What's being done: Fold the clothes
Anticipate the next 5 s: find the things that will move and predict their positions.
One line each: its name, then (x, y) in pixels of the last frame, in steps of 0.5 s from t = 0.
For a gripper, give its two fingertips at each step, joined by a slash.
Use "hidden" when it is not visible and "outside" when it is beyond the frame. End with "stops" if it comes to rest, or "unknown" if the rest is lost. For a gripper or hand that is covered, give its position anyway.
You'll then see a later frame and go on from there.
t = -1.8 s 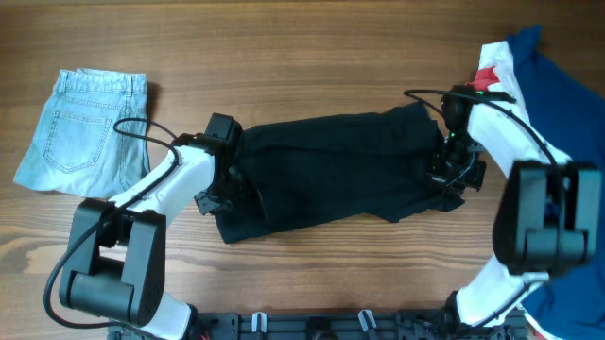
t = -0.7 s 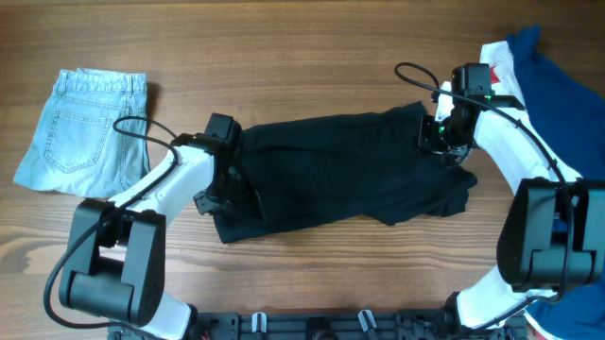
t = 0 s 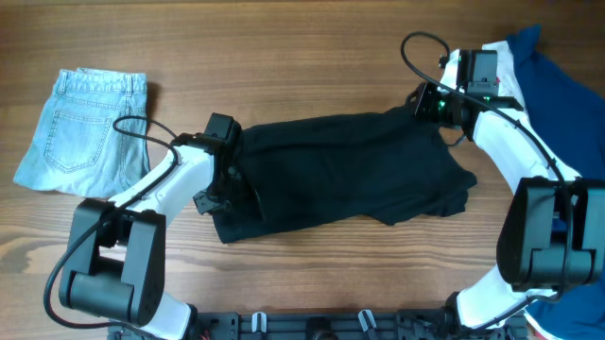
black shorts: (337, 171) (324, 176) (325, 176) (326, 176) (322, 175) (302, 169) (281, 164) (292, 162) (310, 161) (328, 161) (329, 161)
robot's left gripper: (224, 208)/(232, 205) (208, 212)/(214, 209) (176, 193)/(222, 174) (196, 214)/(236, 194) (214, 203)/(233, 194) (216, 208)/(217, 208) (180, 141)/(181, 141) (315, 169)/(315, 169) (326, 156)/(326, 156) (329, 148)/(331, 148) (340, 150)/(343, 150)
robot's right gripper: (409, 100)/(423, 106) (427, 129)/(443, 134) (431, 142)/(450, 148) (430, 144)/(450, 150) (430, 144)/(450, 150) (429, 145)/(450, 151) (429, 148)/(449, 154) (428, 150)/(448, 156) (421, 154)/(424, 155) (386, 182)/(386, 182) (385, 182)/(385, 182)

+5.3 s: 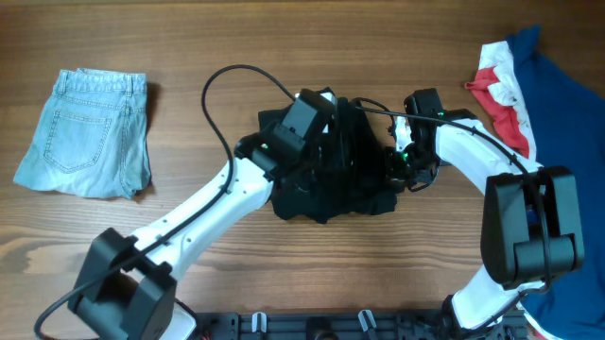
black shorts: (330, 161) (331, 164) (331, 165) (332, 166) (341, 168) (361, 169) (359, 171) (361, 178) (363, 183) (367, 186) (287, 165)
robot's left gripper: (347, 151)/(350, 150) (320, 140)/(352, 136) (279, 116)/(305, 109) (267, 156)/(294, 151) (255, 193)/(273, 189) (271, 116)/(301, 110) (288, 178)/(289, 178) (275, 193)/(281, 192) (289, 154)/(327, 156) (326, 174)/(343, 179) (250, 154)/(251, 154)
robot's right gripper: (385, 182)/(385, 182) (396, 184)/(396, 184) (377, 161)/(377, 161) (365, 195)/(366, 195) (374, 180)/(379, 180) (413, 151)/(422, 152) (407, 182)/(419, 185) (405, 165)/(424, 167) (412, 159)/(450, 163) (408, 165)/(445, 169) (408, 168)/(446, 172)

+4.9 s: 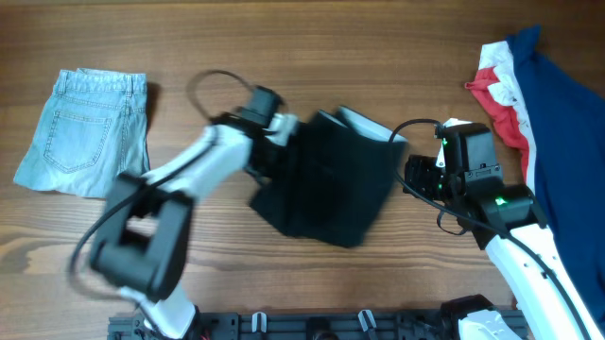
black shorts: (329, 178) (152, 125) (118, 115) (114, 123) (109, 125) stops
robot's left gripper: (292, 171)/(292, 171) (112, 112)/(112, 112) (56, 104)/(69, 103) (70, 114)/(121, 101) (181, 171)/(226, 162) (147, 189)/(206, 198) (152, 224)/(209, 232) (153, 229)/(210, 237) stops
robot's right gripper: (408, 168)/(446, 172) (408, 168)/(445, 172) (408, 169)/(445, 173) (403, 164)/(448, 170) (417, 153)/(466, 162) (457, 198)/(503, 211) (460, 200)/(492, 226) (439, 195)/(489, 190) (405, 184)/(453, 172) stops

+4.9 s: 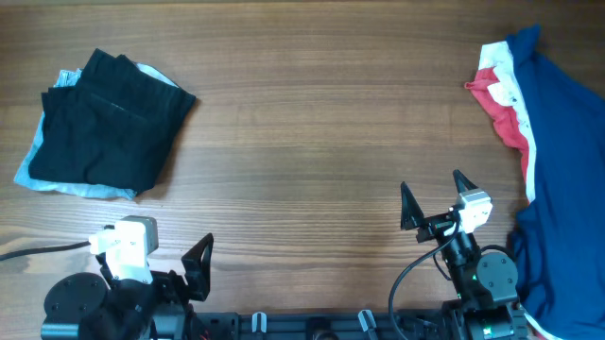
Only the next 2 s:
robot's left gripper: (154, 229)/(210, 237) (139, 213)/(195, 213) (150, 174)/(202, 178) (157, 180)/(208, 181) (157, 180)/(207, 181)

